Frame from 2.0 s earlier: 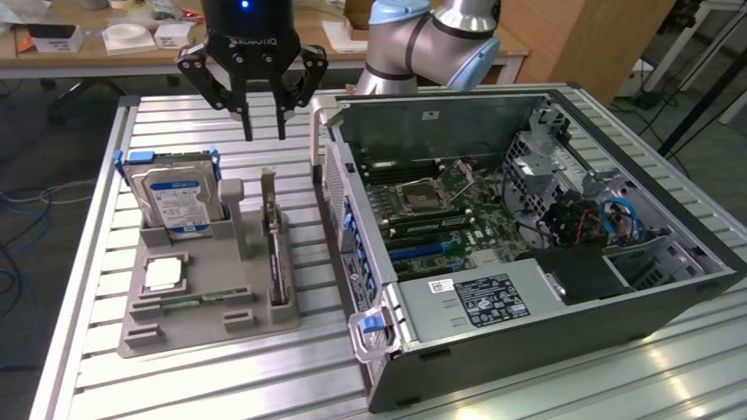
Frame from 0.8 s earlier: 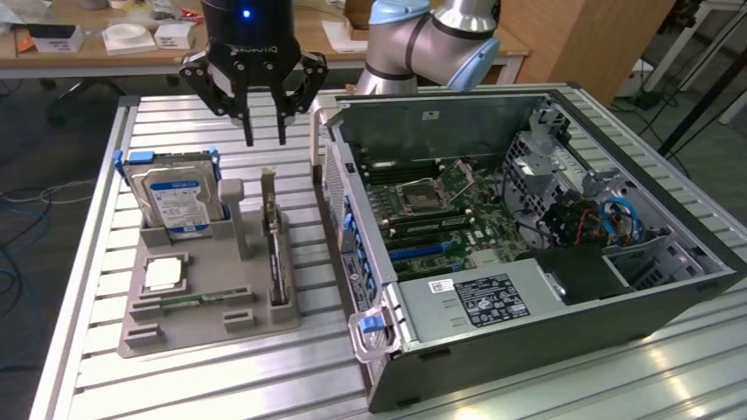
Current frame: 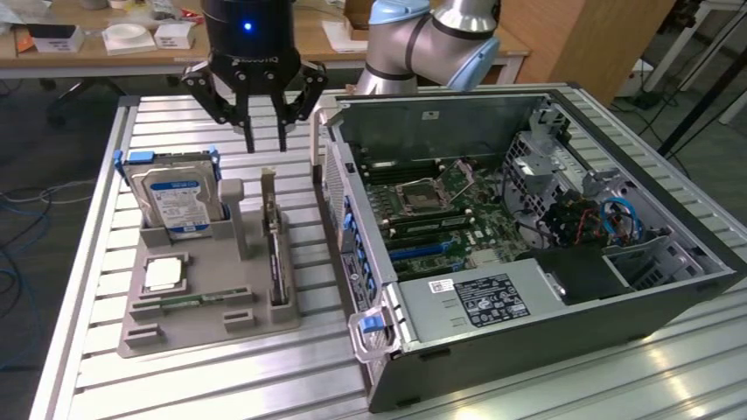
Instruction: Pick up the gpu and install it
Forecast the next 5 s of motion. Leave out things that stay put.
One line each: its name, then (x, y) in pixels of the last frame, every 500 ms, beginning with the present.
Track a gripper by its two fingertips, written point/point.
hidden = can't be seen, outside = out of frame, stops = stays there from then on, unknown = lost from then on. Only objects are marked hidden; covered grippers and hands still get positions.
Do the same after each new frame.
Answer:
gripper: (281, 148)/(253, 149) (282, 153)/(254, 155) (283, 159)/(255, 161) (283, 165)/(256, 167) (284, 171)/(256, 173) (285, 178)/(257, 180) (286, 184)/(258, 186) (286, 189)/(259, 191) (287, 195)/(260, 197) (288, 201)/(261, 203) (288, 207)/(261, 209)

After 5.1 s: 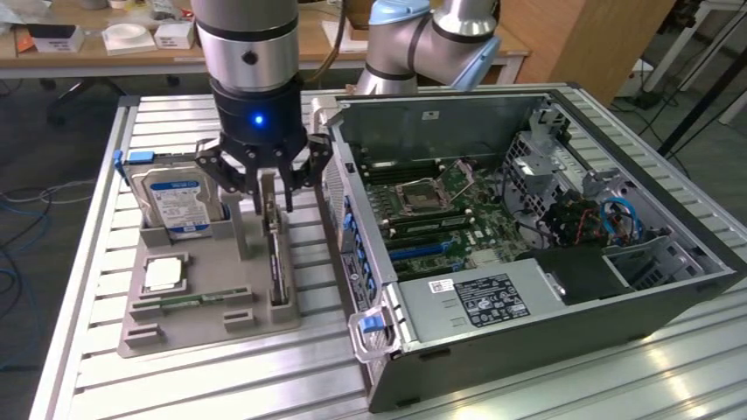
gripper: (289, 208)/(261, 210) (289, 213)/(262, 216) (290, 219)/(263, 221) (290, 225)/(264, 227) (291, 231)/(265, 234) (291, 236)/(265, 239) (291, 238)/(265, 241) (291, 241)/(265, 244) (288, 246)/(262, 248) (288, 249)/(263, 252) (289, 253)/(264, 256)

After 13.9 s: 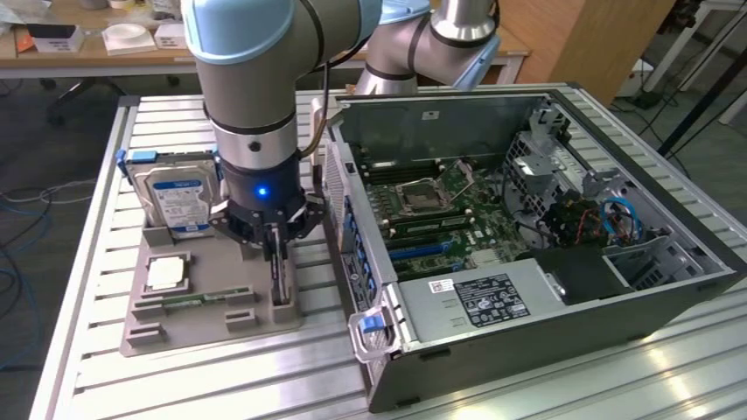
graphics card: (277, 243) (276, 239) (275, 234) (274, 230) (273, 226) (272, 220) (271, 215) (270, 209) (269, 201) (268, 189) (266, 176)
gripper: (284, 254)/(271, 256) (283, 251)/(270, 252) (283, 247)/(270, 248) (283, 243)/(269, 244) (282, 238)/(269, 239) (281, 233)/(268, 234) (281, 227)/(267, 229) (280, 220)/(266, 221) (280, 213)/(265, 214) (278, 201)/(263, 202) (277, 186)/(261, 188)

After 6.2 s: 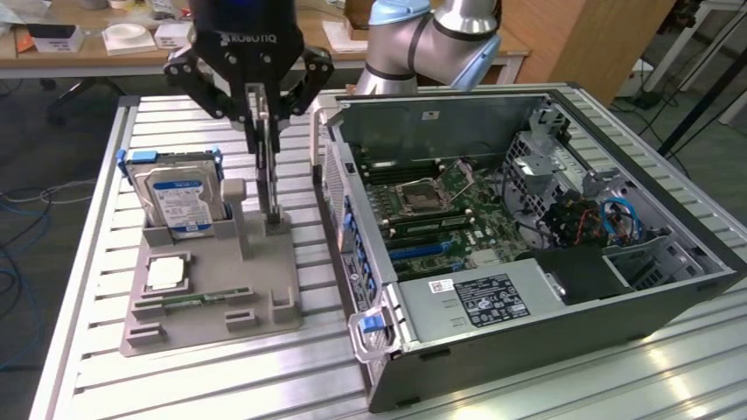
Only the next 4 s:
graphics card: (263, 140) (261, 133) (264, 129) (273, 129) (282, 128) (291, 127) (302, 127) (313, 127) (323, 127)
gripper: (273, 148)/(256, 149) (272, 139)/(255, 140) (273, 139)/(255, 140) (278, 138)/(261, 139) (288, 137)/(271, 138) (299, 137)/(282, 137) (310, 136)/(293, 136) (320, 135)/(303, 136) (328, 134)/(312, 135)

